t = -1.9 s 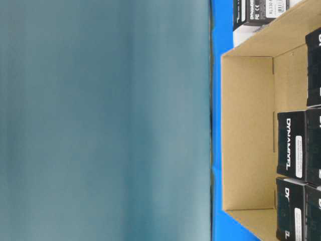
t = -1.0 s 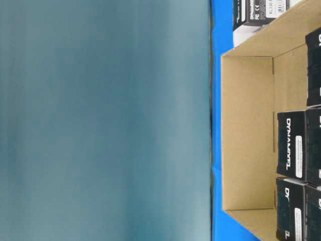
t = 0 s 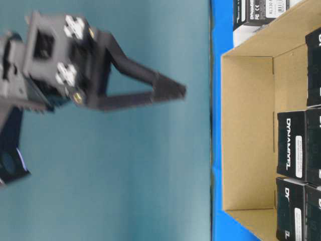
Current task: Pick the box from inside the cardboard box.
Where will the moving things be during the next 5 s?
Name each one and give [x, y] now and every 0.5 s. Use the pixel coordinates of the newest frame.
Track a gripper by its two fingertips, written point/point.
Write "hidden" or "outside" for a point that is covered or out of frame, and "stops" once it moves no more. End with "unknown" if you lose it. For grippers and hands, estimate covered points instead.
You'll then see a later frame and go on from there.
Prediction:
black Dynamixel box: [305, 145] [305, 145] [305, 145] [305, 145] [305, 145] [305, 145] [295, 140] [285, 136] [281, 135] [280, 131] [280, 131]
black robot gripper: [185, 91]/[182, 91] [203, 117]/[200, 117] [232, 143]/[228, 142] [274, 159]/[267, 157] [301, 155]/[291, 153] [306, 150]/[296, 148] [291, 145]/[282, 142] [278, 140]/[270, 138] [271, 139]/[263, 137] [200, 140]/[195, 138] [98, 143]/[93, 140]

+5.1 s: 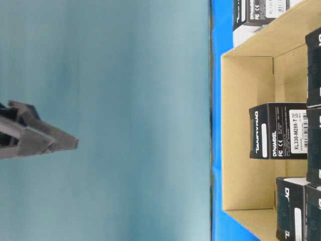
black Dynamixel box: [280, 131] [280, 131] [280, 131] [280, 131] [280, 131] [280, 131] [273, 132] [257, 136] [169, 121] [94, 70] hidden
black robot gripper: [77, 144]/[72, 140] [96, 147]/[84, 142] [209, 135]/[195, 132] [263, 131]/[244, 129] [271, 132]/[250, 130] [288, 130]/[264, 129] [293, 130]/[271, 129] [270, 135]/[253, 133] [179, 121]/[168, 120] [104, 69]/[97, 73] outside

